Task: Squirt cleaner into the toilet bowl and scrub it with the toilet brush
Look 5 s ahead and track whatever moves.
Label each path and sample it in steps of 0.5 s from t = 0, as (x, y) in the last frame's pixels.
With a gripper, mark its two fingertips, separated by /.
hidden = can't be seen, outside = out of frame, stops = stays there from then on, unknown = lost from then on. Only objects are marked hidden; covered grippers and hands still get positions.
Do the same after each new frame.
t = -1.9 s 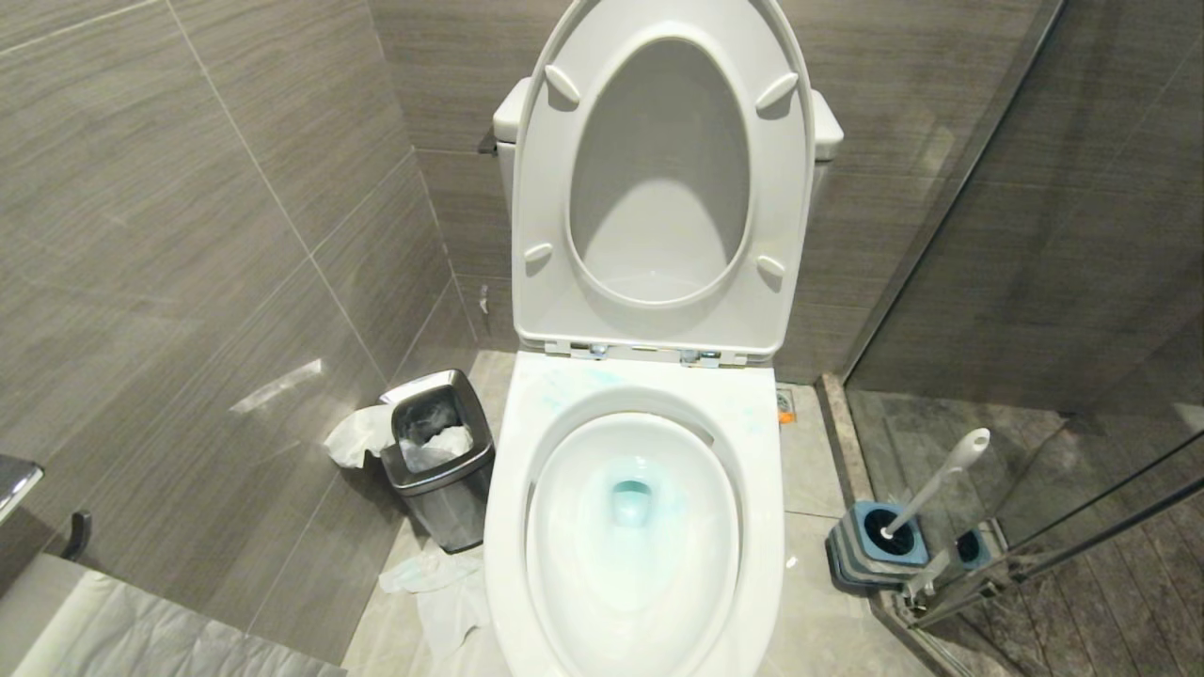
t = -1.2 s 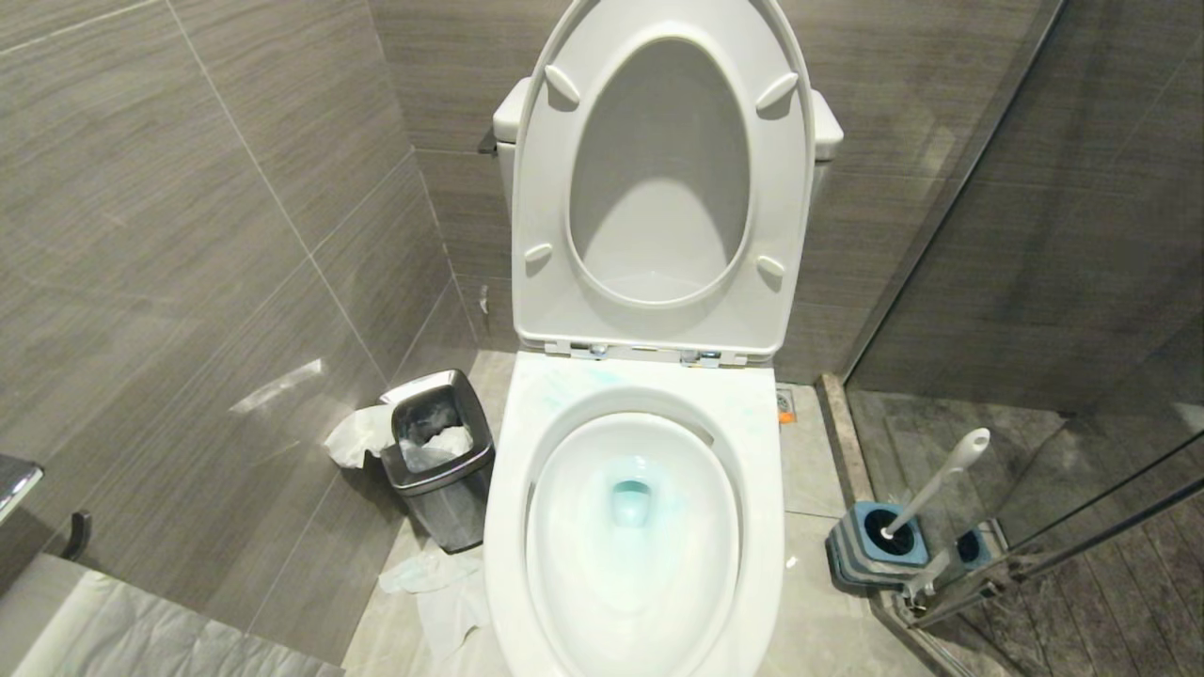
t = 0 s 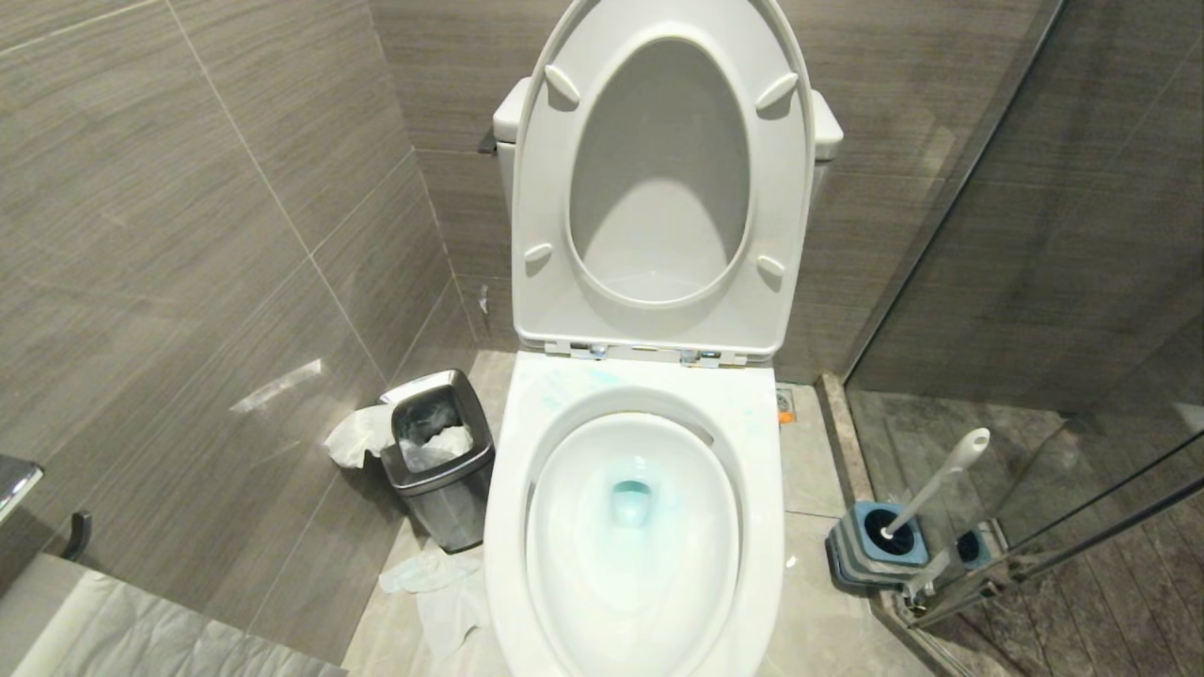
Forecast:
robot's left gripper: outside outside outside outside outside outside outside outside (32, 66)/(35, 66) outside outside

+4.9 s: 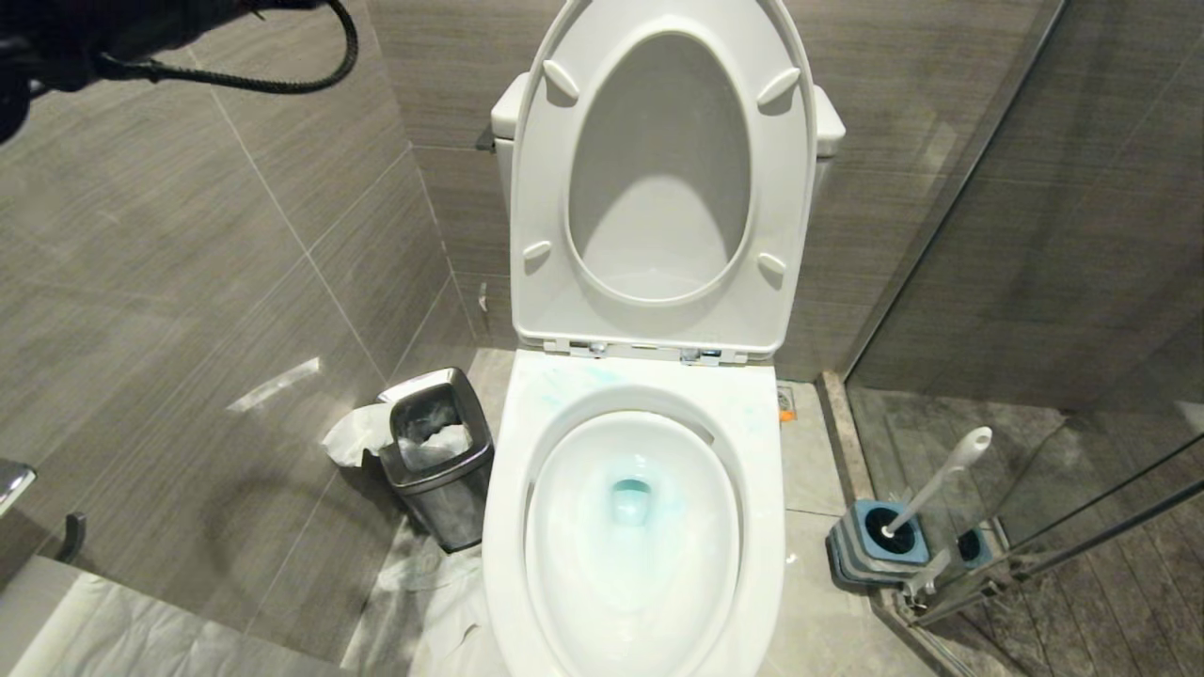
white toilet seat: (658, 177) (658, 177) (660, 170) (663, 162) (675, 137) (685, 119) (695, 108) (704, 98) stops
robot's left gripper: outside (391, 20)/(393, 20) (402, 24)/(405, 25) outside outside outside outside outside outside outside outside

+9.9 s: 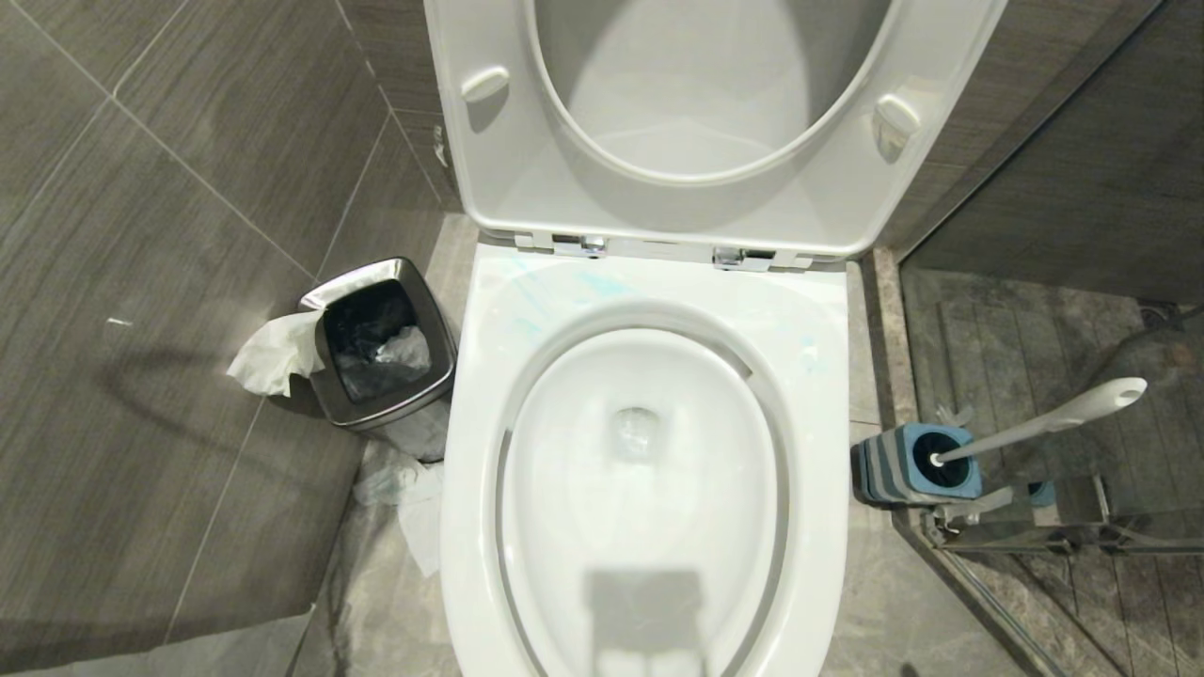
robot's left gripper: outside outside outside outside outside outside outside outside outside (454, 7)/(456, 7) (445, 1)/(447, 1)

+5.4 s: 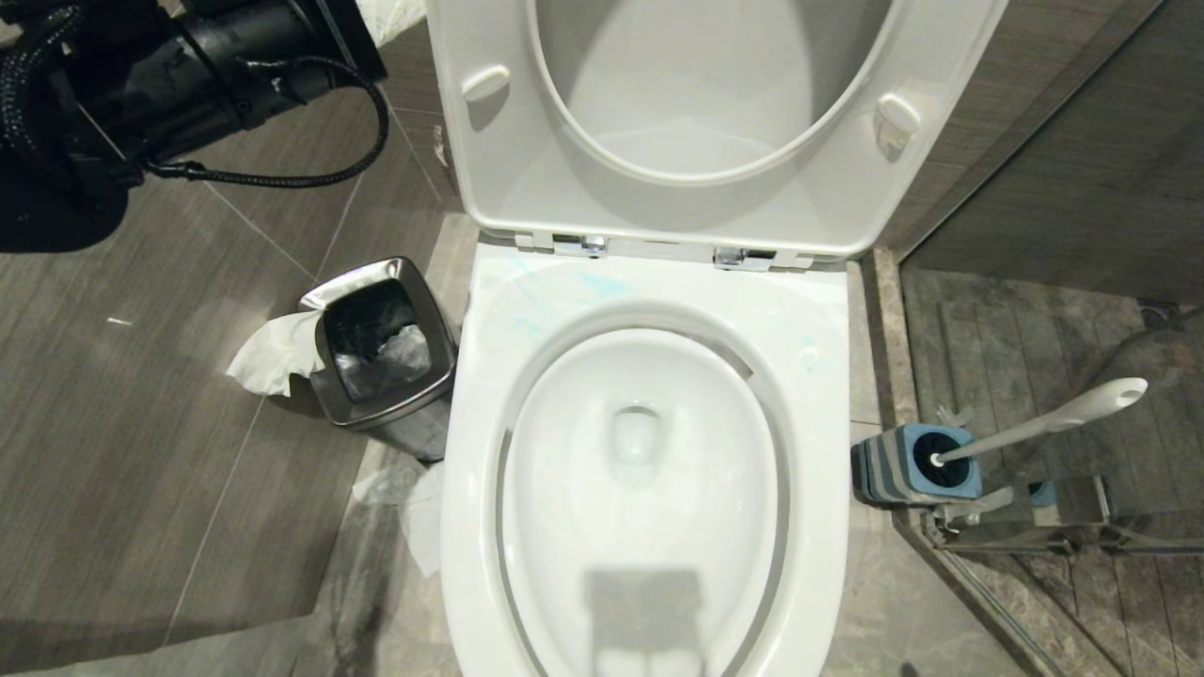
white toilet seat: (704, 98) (704, 98) (704, 98) (721, 103) (736, 110) (753, 127) (757, 199) (747, 316) (736, 412) (724, 458) (715, 478)

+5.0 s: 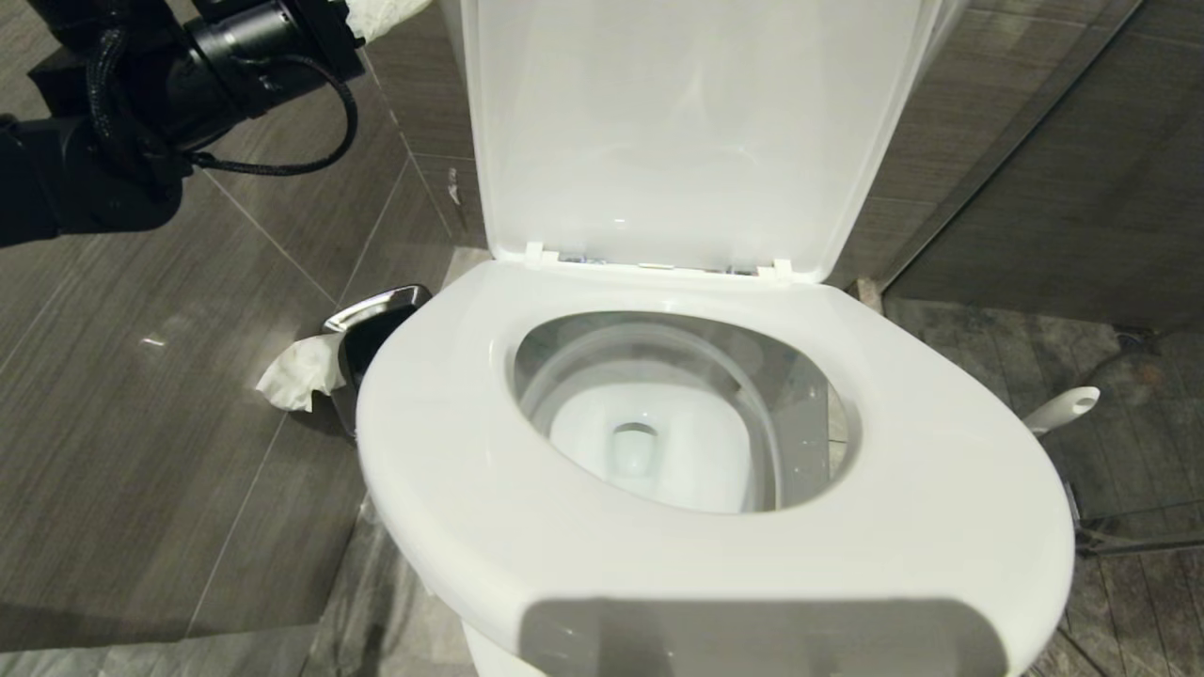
white toilet seat: (715, 478) (705, 489) (698, 494) (693, 497) (690, 500) (687, 501) (684, 503) stops
robot's left gripper: outside (455, 41)/(457, 41) (464, 49)/(464, 49) (465, 50)/(467, 50) (473, 46)/(474, 47) (475, 50)/(476, 51) (439, 59)/(439, 59) (410, 43)/(410, 43) (428, 88)/(429, 89) (448, 124)/(449, 125) (476, 124)/(477, 125)

